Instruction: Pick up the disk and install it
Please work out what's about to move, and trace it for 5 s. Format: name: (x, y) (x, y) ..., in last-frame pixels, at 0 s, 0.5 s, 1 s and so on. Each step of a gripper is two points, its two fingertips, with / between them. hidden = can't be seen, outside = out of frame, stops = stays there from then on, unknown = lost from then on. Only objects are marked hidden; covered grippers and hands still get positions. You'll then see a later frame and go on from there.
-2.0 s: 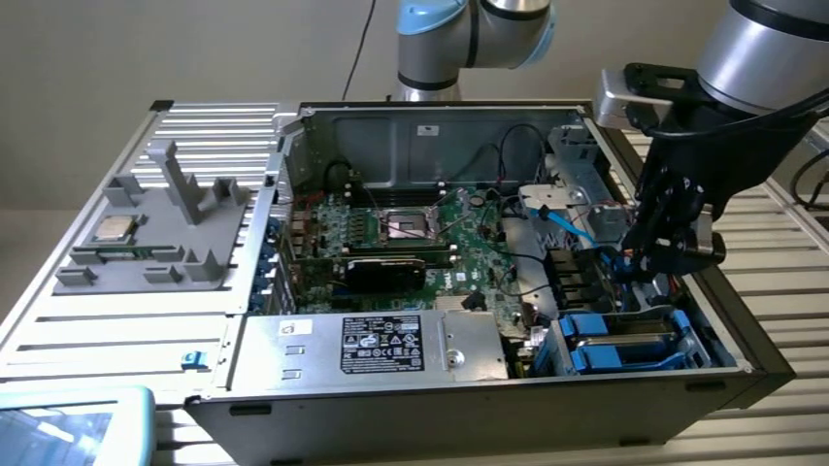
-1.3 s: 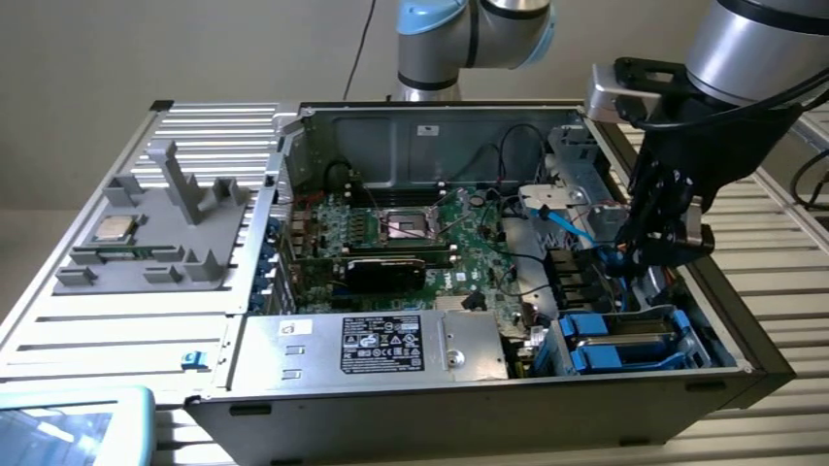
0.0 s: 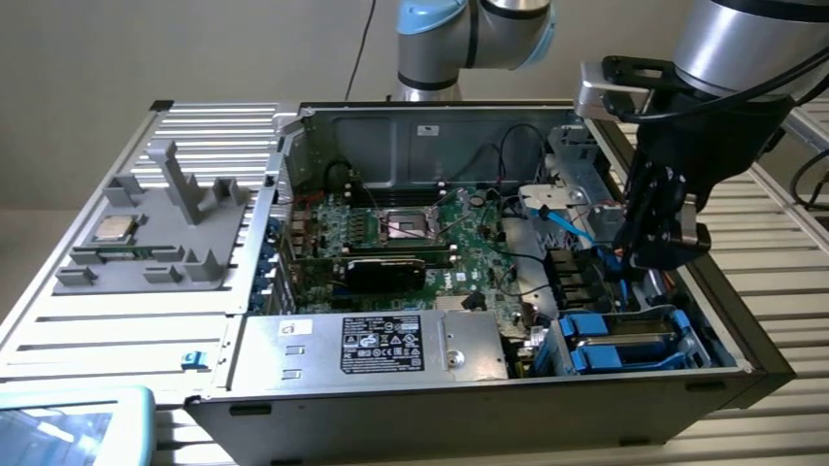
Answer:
gripper: (626, 249)/(631, 271) (628, 252)/(632, 274) (631, 256)/(634, 278) (631, 257)/(635, 279) (630, 257)/(633, 280) (628, 260)/(631, 283) (628, 262)/(630, 284) (627, 261)/(629, 285) (630, 250)/(633, 288) (638, 246)/(642, 284) (644, 232)/(648, 270)

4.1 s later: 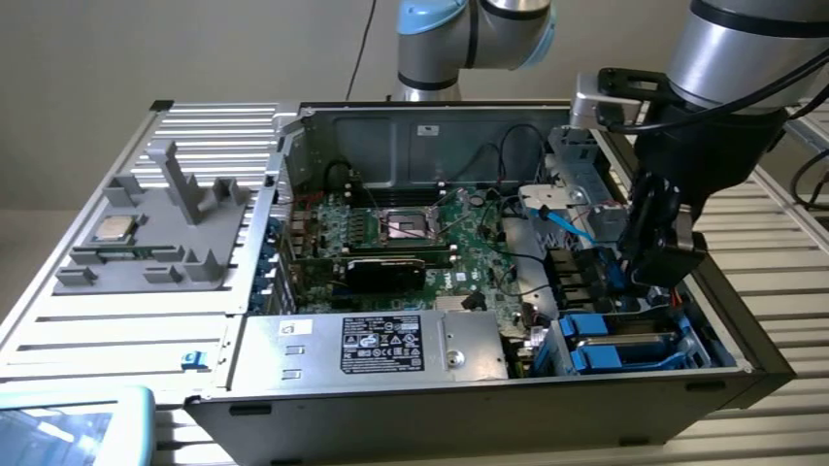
drive cable bundle with black connector: (641, 287) (641, 283) (641, 279) stops
gripper: (631, 249)/(635, 287) (639, 245)/(643, 283) (645, 229)/(650, 267) (655, 216)/(660, 254) (661, 210)/(667, 248) stops

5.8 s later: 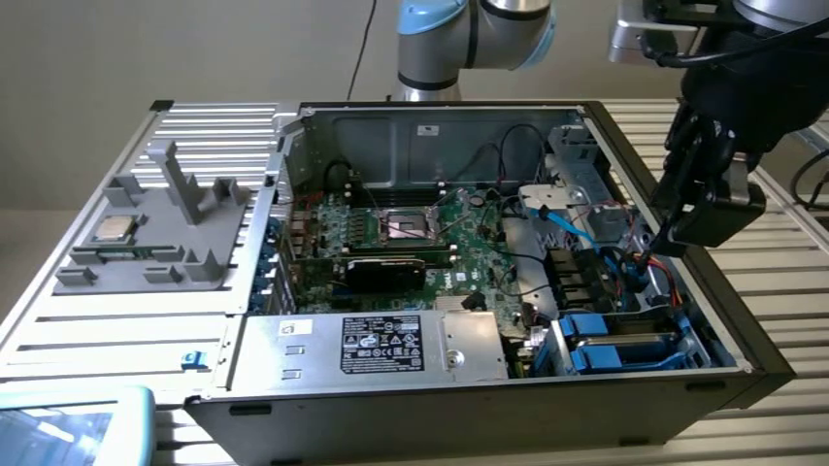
gripper: (664, 204)/(668, 246) (662, 199)/(664, 242) (657, 191)/(657, 235) (662, 192)/(662, 239) (671, 202)/(671, 251) (677, 212)/(677, 262) (674, 212)/(675, 263) (674, 215)/(677, 267) (686, 229)/(689, 284) (688, 233)/(692, 289) (679, 232)/(689, 289)

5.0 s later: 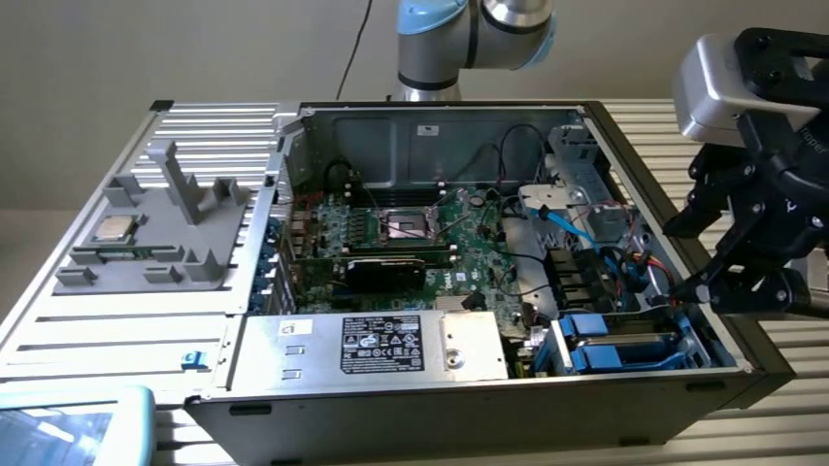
gripper: (679, 232)/(689, 289) (672, 232)/(686, 290) (672, 236)/(688, 295) (666, 238)/(686, 297) (669, 238)/(692, 296) (677, 238)/(701, 297) (680, 241)/(706, 298) (686, 247)/(707, 293) (683, 250)/(704, 297) (678, 259)/(700, 306) (670, 266)/(693, 312)

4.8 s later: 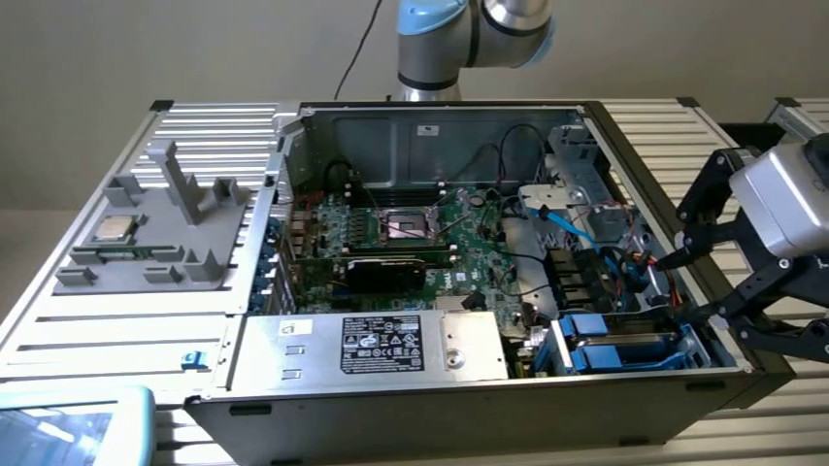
gripper: (672, 263)/(695, 310) (667, 270)/(691, 315) (665, 276)/(690, 321) (666, 281)/(692, 326) (664, 285)/(690, 329) (663, 282)/(689, 326) (662, 284)/(687, 328) (659, 287)/(684, 330) (659, 289)/(681, 327) stops

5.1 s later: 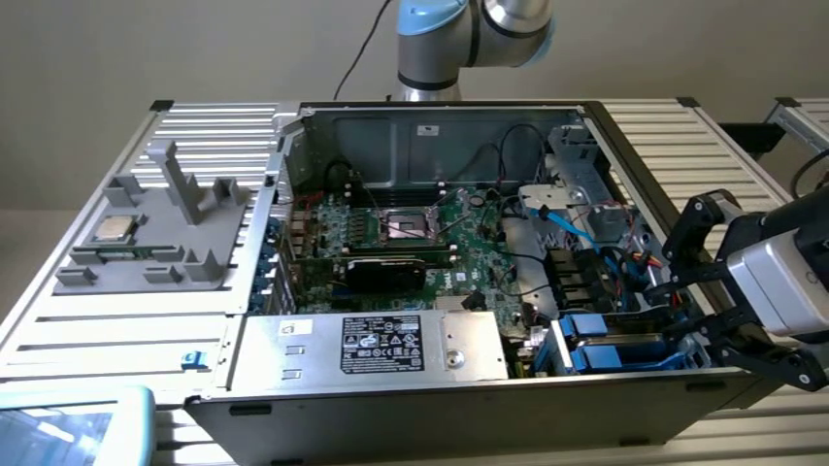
gripper: (659, 291)/(676, 323) (659, 291)/(677, 323) (659, 291)/(677, 323) (662, 292)/(680, 324) (660, 293)/(677, 324) (658, 292)/(675, 324) (661, 302)/(669, 316) stops

